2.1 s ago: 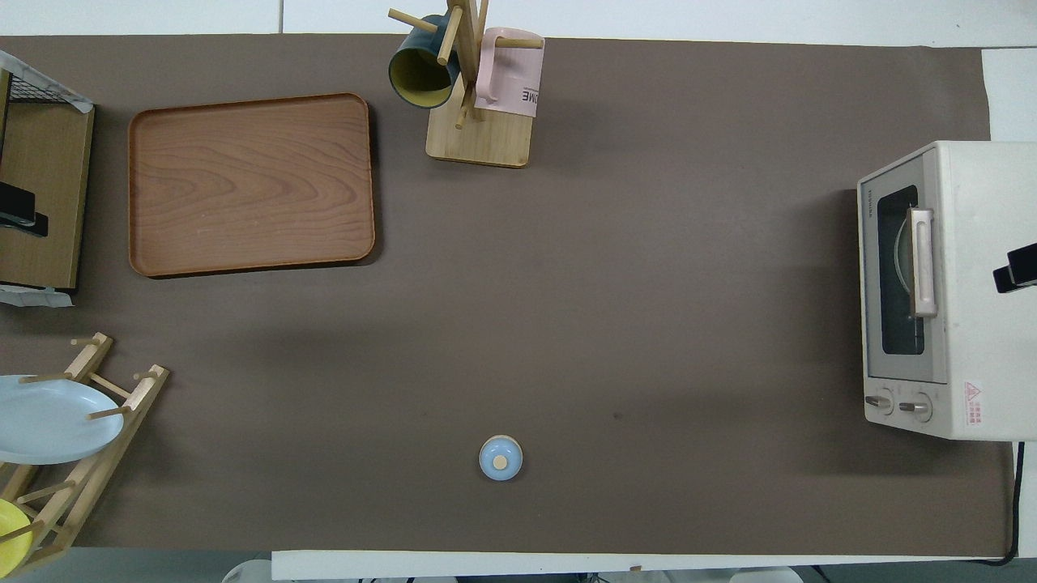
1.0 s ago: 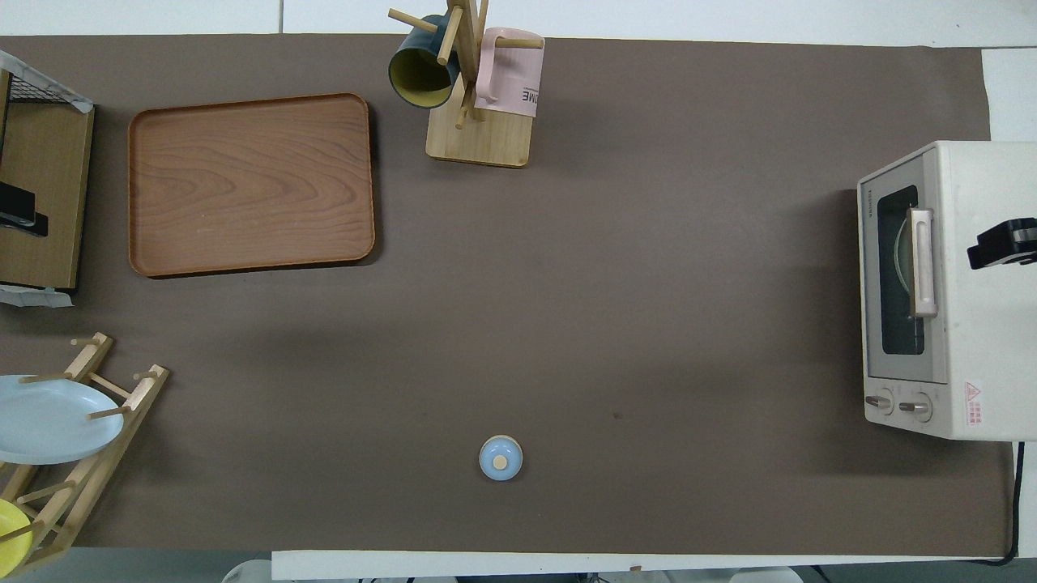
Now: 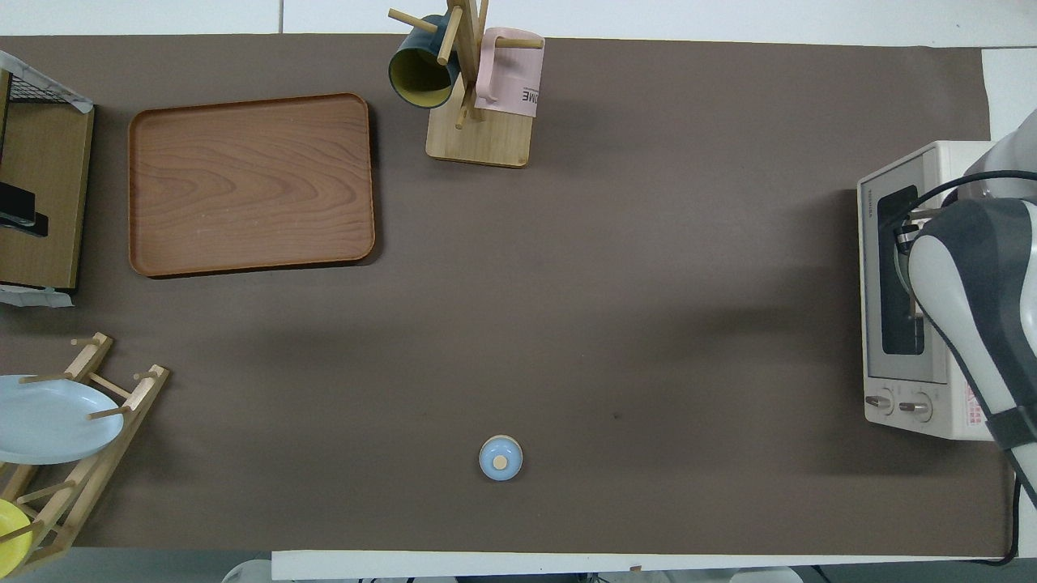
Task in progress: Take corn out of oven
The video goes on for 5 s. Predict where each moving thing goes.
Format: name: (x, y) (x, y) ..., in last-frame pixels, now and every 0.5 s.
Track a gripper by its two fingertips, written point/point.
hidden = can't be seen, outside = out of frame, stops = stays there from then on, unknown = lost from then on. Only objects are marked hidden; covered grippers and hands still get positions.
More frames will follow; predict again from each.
toaster oven door: (901, 272) (896, 272) (848, 272) (818, 277) stops
light green plate: (930, 258) hidden hidden (930, 258) (930, 258) hidden hidden hidden hidden (623, 261) (505, 287)
yellow corn cob: hidden hidden hidden (920, 264) (920, 264) hidden hidden hidden hidden (630, 260) (507, 284)
robot's right gripper: (925, 257)/(924, 258) (912, 257)/(911, 257) (815, 253)/(814, 253) (754, 252)/(754, 253) (735, 240)/(723, 239) (827, 237)/(788, 240) (848, 251)/(811, 256) (836, 259)/(833, 260) (757, 246)/(755, 246) (533, 267)/(531, 267) (451, 287)/(442, 287)

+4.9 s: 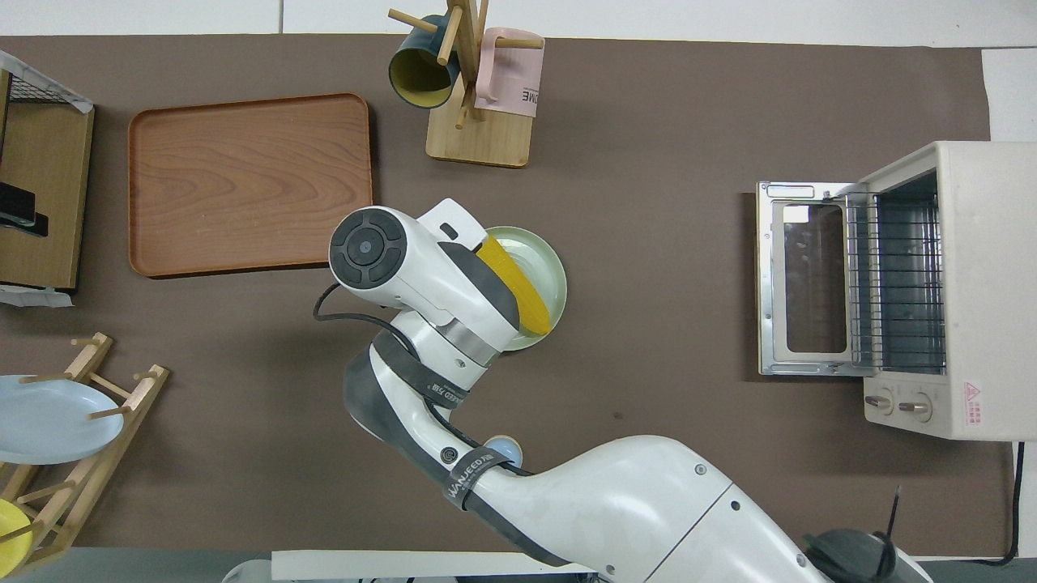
toaster oven door: (815, 279) (815, 279) (815, 279) (815, 279) (823, 277) (840, 273) (881, 272) (901, 272) stops
yellow corn cob: (509, 283) (502, 287) (502, 287) (502, 287) (502, 287) (502, 287) (490, 276) (353, 224) (280, 188) (275, 181) (274, 180)
robot's left gripper: (34, 226)/outside (36, 226)/outside (88, 228)/outside (435, 300)/(368, 328) (505, 290)/(453, 320) (517, 270)/(471, 300) (503, 270)/(475, 289) (357, 203)/(319, 212) (291, 180)/(256, 182) (287, 171)/(230, 175) (139, 218)/(55, 226)
robot's right gripper: (450, 288)/(446, 288) (501, 265)/(457, 263) (661, 267)/(660, 267) (722, 274)/(722, 274) (749, 270)/(748, 270) (782, 259)/(781, 259) (894, 249)/(893, 249) (948, 249)/(933, 251) outside/(1010, 225) outside/(994, 241) outside/(986, 258)

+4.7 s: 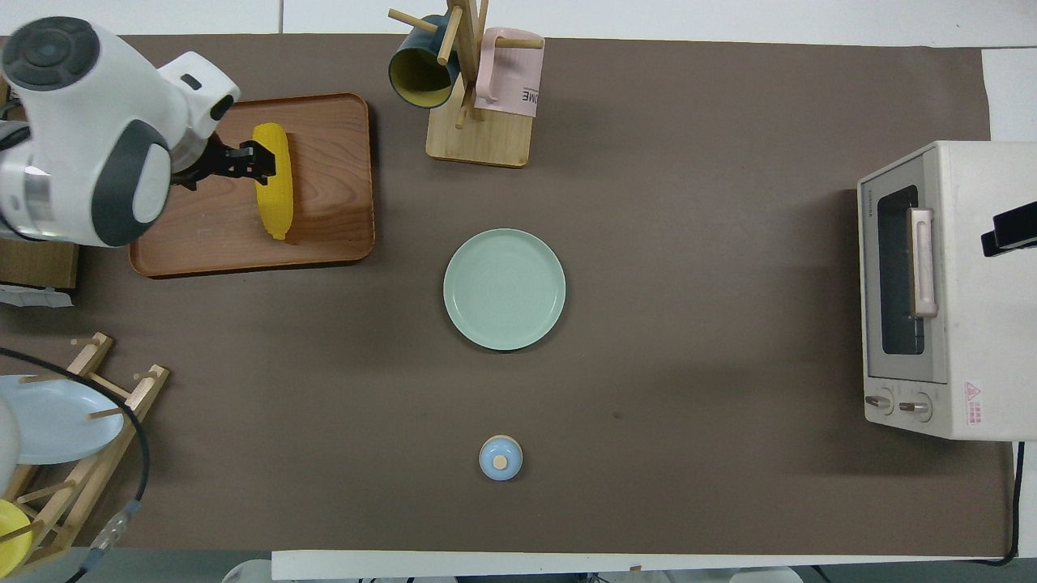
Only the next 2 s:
robot's left gripper: (257, 177)/(192, 183) (85, 237)/outside (73, 246)/outside stops

